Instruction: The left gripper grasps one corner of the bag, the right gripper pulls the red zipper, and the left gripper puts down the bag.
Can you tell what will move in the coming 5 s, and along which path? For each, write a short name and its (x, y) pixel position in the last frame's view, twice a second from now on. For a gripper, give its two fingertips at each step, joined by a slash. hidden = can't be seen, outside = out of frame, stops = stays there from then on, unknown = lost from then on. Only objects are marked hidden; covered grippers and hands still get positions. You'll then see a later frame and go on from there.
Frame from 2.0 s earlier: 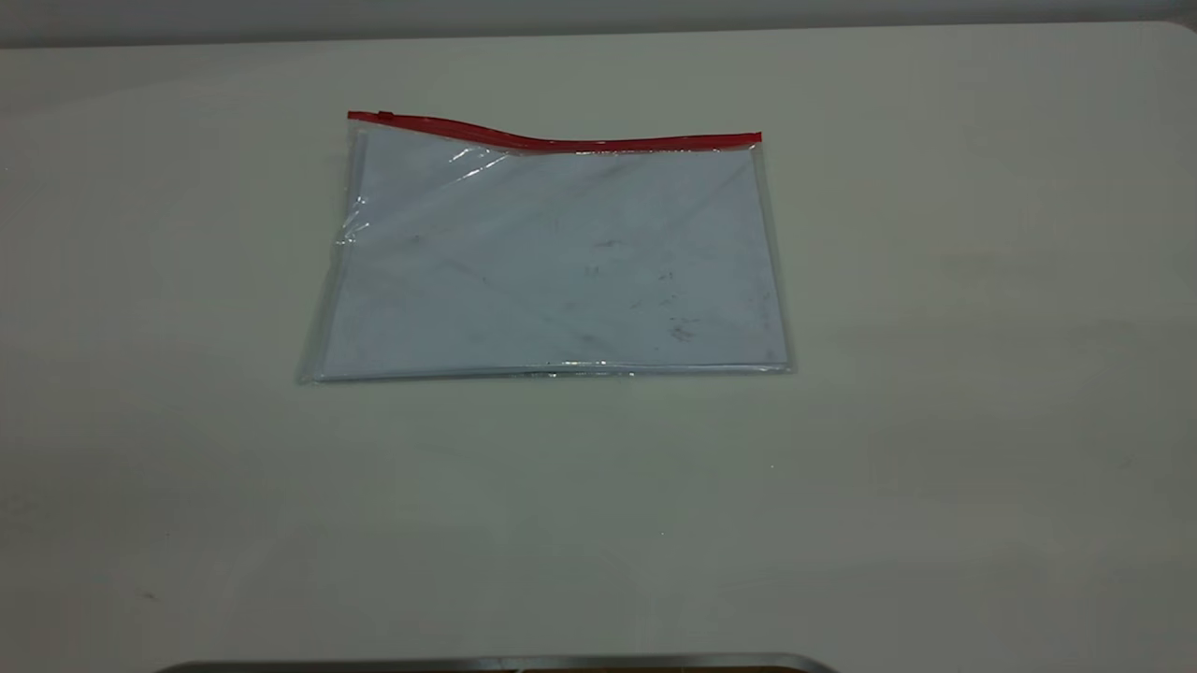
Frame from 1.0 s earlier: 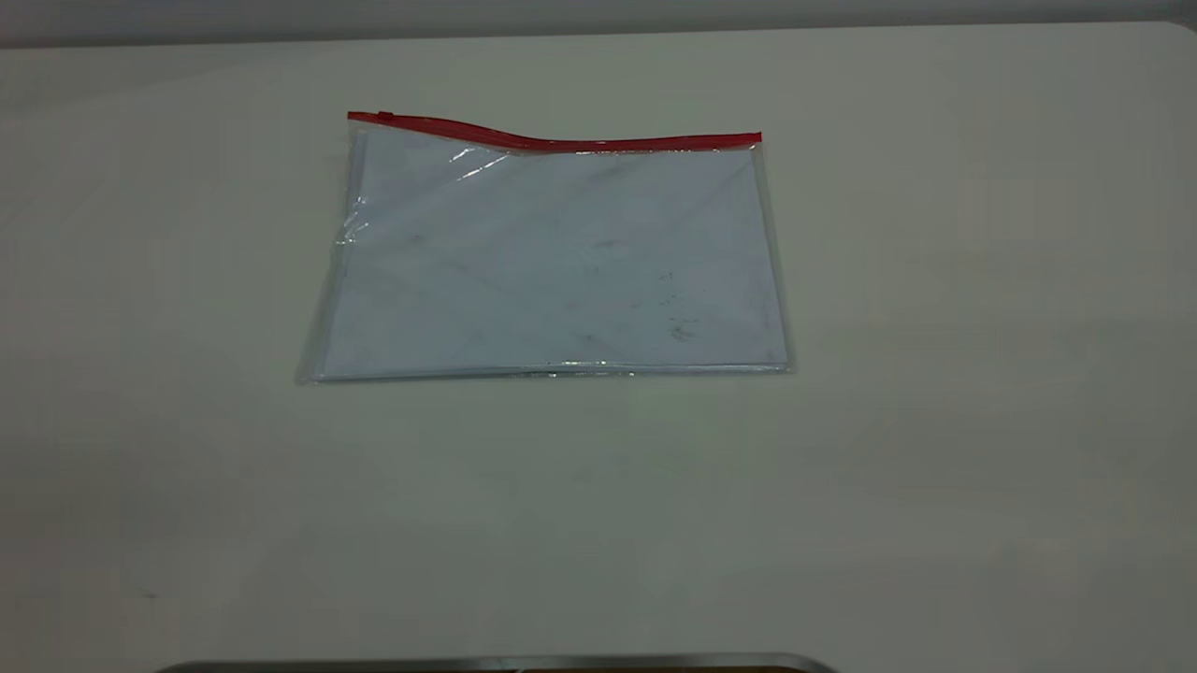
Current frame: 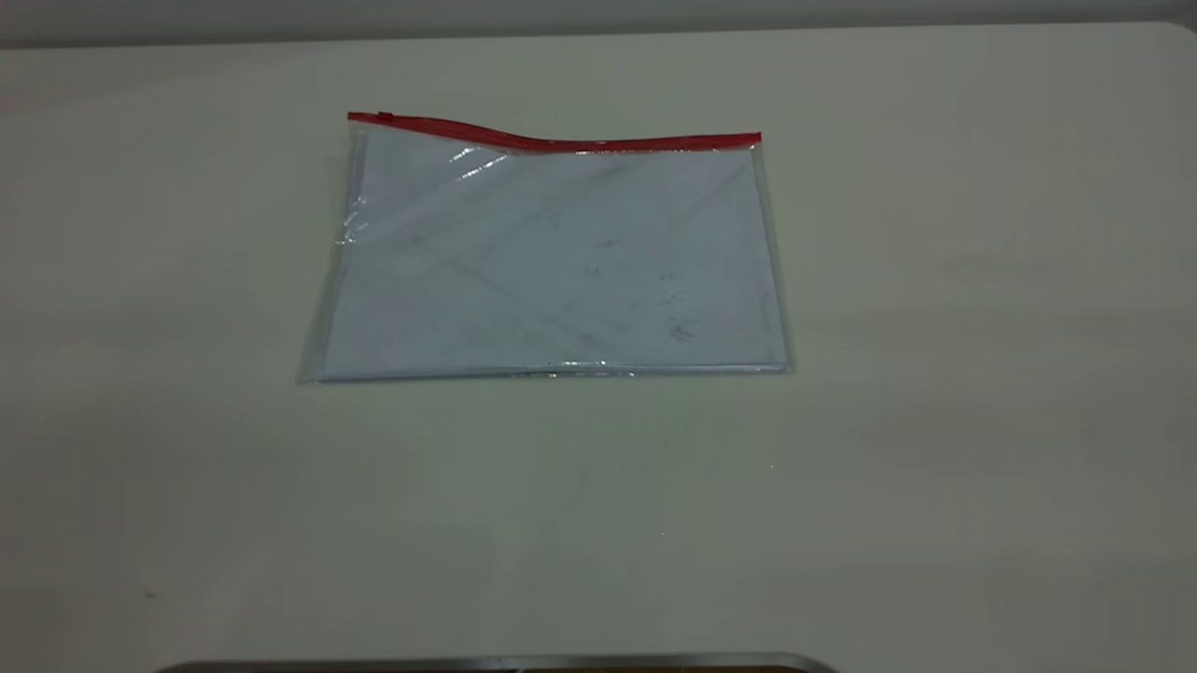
clear plastic bag with red zipper: (554, 256) (554, 256) (554, 256) (554, 256) (554, 256) (555, 256) (577, 255) (631, 262) (685, 269) (720, 273) (720, 273)
robot's left gripper: outside outside (217, 74)/(273, 63) (288, 138)/(334, 130) (340, 143)/(380, 138) (382, 172)/(418, 166) (441, 153)/(445, 152) (549, 89)/(550, 92) (606, 75)/(607, 78) (634, 84)/(635, 88) (634, 84)/(635, 87)
robot's right gripper: outside outside outside outside outside/(905, 3) outside outside outside outside outside (589, 8)/(606, 10)

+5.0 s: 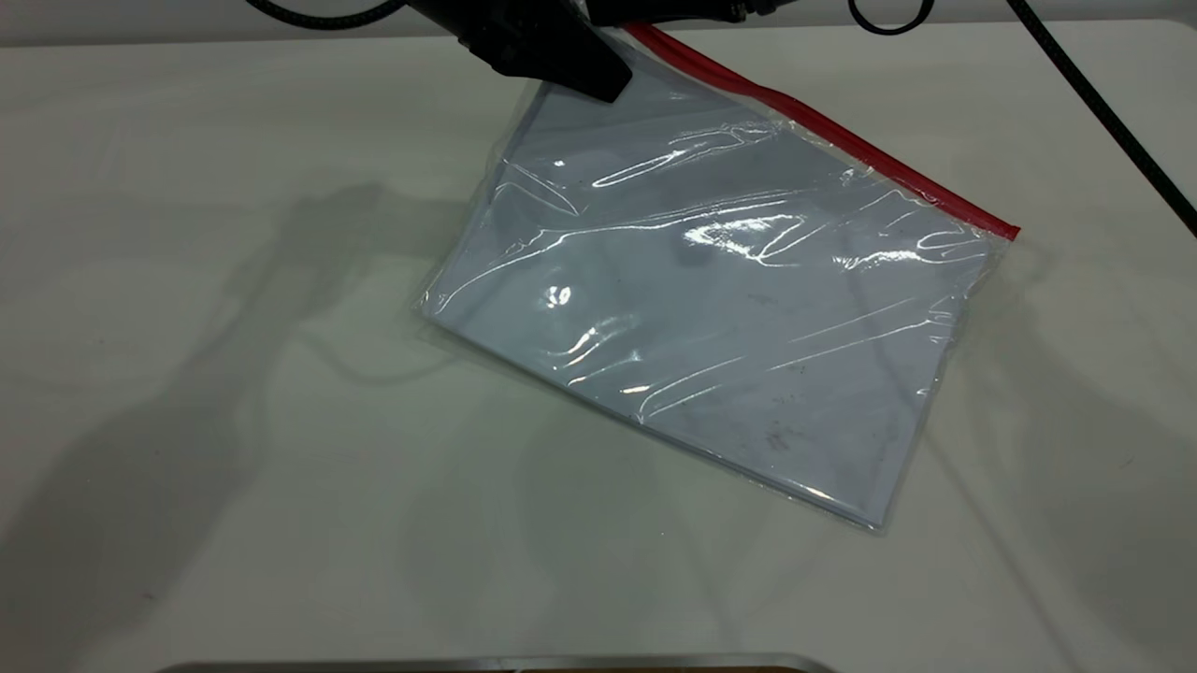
clear plastic bag with red zipper: (720, 273) (716, 271) (656, 219) (606, 146) (581, 87) (568, 80) (564, 79) (540, 119) (617, 251) (639, 296) (645, 312)
robot's left gripper: (634, 84)/(635, 87) (630, 84)/(631, 86) (595, 18)/(596, 21) outside outside outside outside outside (579, 45)/(591, 48) outside outside
robot's right gripper: (588, 6)/(606, 9) (600, 16)/(601, 16) outside outside (786, 46)/(787, 46) (831, 106)/(832, 105) (849, 132)/(851, 132) (816, 24)/(835, 26) outside outside outside

